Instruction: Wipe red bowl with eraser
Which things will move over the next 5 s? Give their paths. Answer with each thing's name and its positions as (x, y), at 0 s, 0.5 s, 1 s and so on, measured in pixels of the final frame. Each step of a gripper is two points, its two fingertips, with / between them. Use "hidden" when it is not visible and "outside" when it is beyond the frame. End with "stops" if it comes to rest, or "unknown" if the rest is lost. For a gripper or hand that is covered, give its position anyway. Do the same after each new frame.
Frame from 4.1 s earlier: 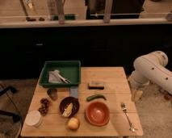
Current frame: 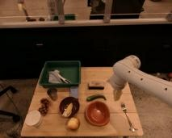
robot gripper: (116, 101)/(107, 81) (115, 100)/(106, 81) (114, 100)/(104, 81) (113, 99)/(104, 81) (113, 99)/(103, 81) (113, 98)/(103, 80) (112, 97)/(102, 80) (112, 97)/(101, 80) (112, 96)/(101, 80) (111, 96)/(100, 80) (111, 95)/(100, 80)

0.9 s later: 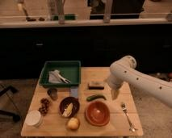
robot gripper: (114, 100)/(104, 81) (114, 99)/(104, 81) (113, 99)/(103, 81) (113, 98)/(103, 81) (112, 98)/(102, 80) (112, 97)/(102, 80) (112, 96)/(101, 80) (111, 96)/(100, 80) (111, 95)/(100, 80) stops

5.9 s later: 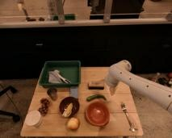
rectangular eraser: (96, 85) (96, 85) (96, 85) (96, 85) (96, 85) (96, 85) (96, 85) (96, 85) (96, 85) (97, 86) (99, 88)
robot gripper: (112, 96)/(99, 81) (111, 95)/(99, 81) (110, 94)/(99, 81) (108, 93)/(99, 81) (107, 92)/(98, 81) (105, 91)/(98, 81) (104, 90)/(98, 81) (103, 89)/(97, 82) (101, 88)/(97, 82) (102, 89)/(97, 83) (102, 91)/(98, 86)

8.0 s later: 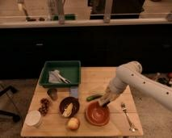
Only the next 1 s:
rectangular eraser: (106, 101) (104, 104) (105, 109)
robot gripper: (107, 102)/(102, 99) (106, 106)/(101, 102) (106, 110)/(101, 106)

